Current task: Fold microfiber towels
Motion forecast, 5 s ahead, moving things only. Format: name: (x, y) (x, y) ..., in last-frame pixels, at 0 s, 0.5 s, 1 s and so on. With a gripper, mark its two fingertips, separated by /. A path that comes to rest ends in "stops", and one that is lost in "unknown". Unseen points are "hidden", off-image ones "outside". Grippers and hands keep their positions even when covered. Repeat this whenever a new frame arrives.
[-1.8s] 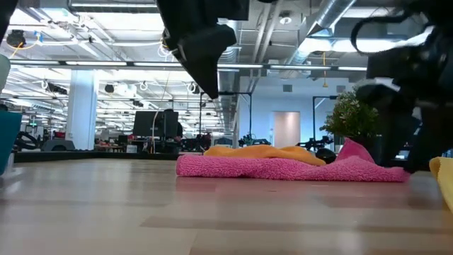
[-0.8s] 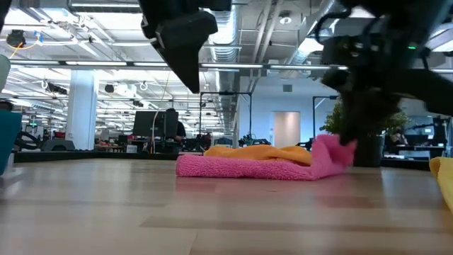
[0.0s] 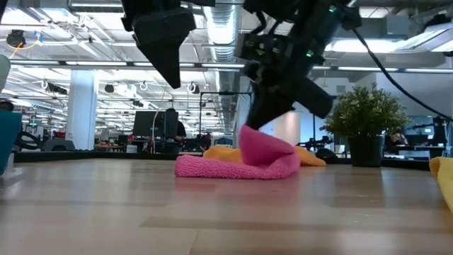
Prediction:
pink microfiber towel: (243, 158) (232, 154) (221, 151) (218, 164) (218, 164) (218, 164) (216, 165) (211, 165) (193, 161) (164, 145) (97, 111)
robot's left gripper: (172, 81)/(176, 87) (151, 74)/(154, 81) (149, 73)/(153, 80) (147, 74)/(150, 81) (153, 96)/(150, 105) (195, 141)/(191, 151) (200, 161)/(195, 172) (193, 171)/(187, 180) (156, 173)/(155, 173) (138, 129)/(138, 129) (87, 66)/(87, 66)
robot's right gripper: (246, 133)/(246, 133) (213, 111)/(213, 111) (213, 113)/(211, 110) (221, 112)/(213, 104) (288, 65)/(263, 65) (311, 53)/(280, 56) (302, 58)/(276, 60) (297, 57)/(273, 61) (301, 55)/(280, 63) (302, 54)/(280, 62) (307, 59)/(283, 65)

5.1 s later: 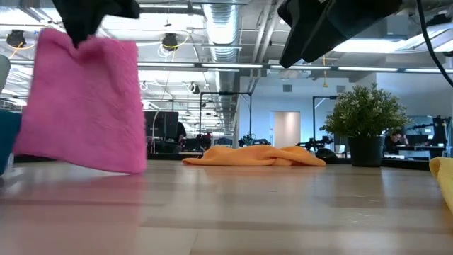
pink microfiber towel: (84, 104) (17, 92) (9, 107) (6, 101) hidden hidden hidden hidden hidden hidden hidden
robot's left gripper: (80, 54)/(80, 54) outside outside outside outside outside outside outside outside outside (447, 113)/outside
robot's right gripper: (307, 59)/(283, 65) (308, 61)/(283, 65) (307, 60)/(282, 65) (291, 43)/(270, 53) (285, 39)/(267, 51) (285, 38)/(267, 51) (304, 28)/(276, 48) (311, 29)/(282, 49) (448, 62)/(390, 83) outside outside

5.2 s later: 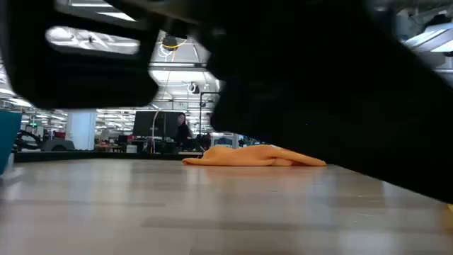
yellow microfiber towel: (446, 181) hidden (430, 198) (371, 154) (332, 129) (327, 130) (327, 131) (325, 131) (326, 141) (302, 137) (260, 121)
robot's left gripper: outside outside (389, 183)/(389, 183) (252, 45)/(252, 45) (233, 27)/(233, 27) (232, 26)/(232, 26) (231, 27)/(231, 27) (230, 28)/(230, 28) (221, 37)/(221, 37) outside outside

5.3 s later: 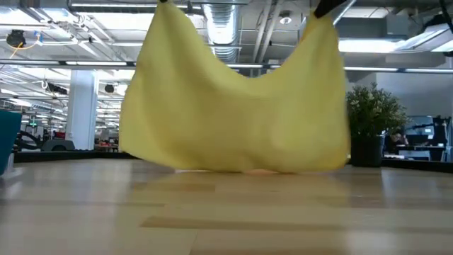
yellow microfiber towel: (235, 110) (234, 109) (242, 120) (254, 144) (256, 155) (251, 150) (252, 152) (252, 157) (249, 163) (246, 169) (248, 169)
robot's left gripper: (165, 0)/(165, 0) (172, 11)/(172, 11) (140, 35)/(140, 35) (90, 66)/(90, 66) (109, 85)/(109, 85) (139, 96)/(139, 96) (146, 102)/(146, 102) (147, 102)/(150, 104) (143, 100)/(148, 104) (118, 84)/(117, 87) (112, 79)/(110, 81)
robot's right gripper: (317, 15)/(317, 15) (312, 26)/(312, 26) (339, 51)/(339, 51) (398, 94)/(398, 94) (377, 101)/(377, 101) (349, 105)/(349, 105) (343, 108)/(344, 107) (339, 113)/(344, 107) (360, 123)/(355, 112) (382, 139)/(359, 129) (377, 169)/(359, 157)

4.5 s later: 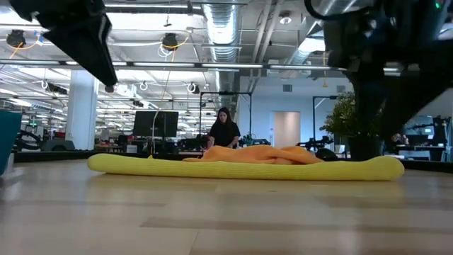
yellow microfiber towel: (246, 169) (248, 169) (251, 169) (251, 169) (252, 169) (253, 170) (255, 170) (247, 167) (222, 161) (200, 154) (183, 151)
robot's left gripper: (118, 84)/(117, 87) (112, 79)/(110, 81) stops
robot's right gripper: (382, 139)/(359, 129) (377, 169)/(359, 157) (388, 179)/(374, 172) (381, 166)/(369, 162) (383, 166)/(367, 160) (392, 178)/(368, 169) (397, 187)/(375, 176) (370, 176)/(368, 175) (309, 135)/(309, 135) (243, 105)/(243, 105) (197, 109)/(197, 108)

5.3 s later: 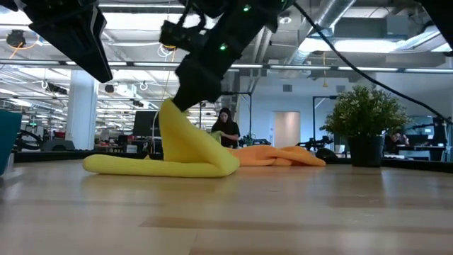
yellow microfiber towel: (171, 152) (164, 152) (156, 158) (154, 160) (154, 161) (154, 162) (151, 162) (123, 149) (51, 122) hidden hidden
robot's left gripper: (111, 80)/(108, 82) (111, 80)/(107, 82) (106, 82)/(102, 84) (109, 101)/(100, 105) (130, 143)/(120, 149) (123, 166)/(110, 175) (115, 174)/(108, 178) (100, 147)/(100, 147) (8, 64)/(8, 64) outside outside
robot's right gripper: (171, 114)/(171, 114) (156, 115)/(158, 112) (149, 114)/(155, 105) (195, 80)/(194, 78) (206, 70)/(202, 70) (205, 70)/(202, 71) (205, 71)/(202, 71) (217, 78)/(213, 79) (229, 85)/(223, 85) stops

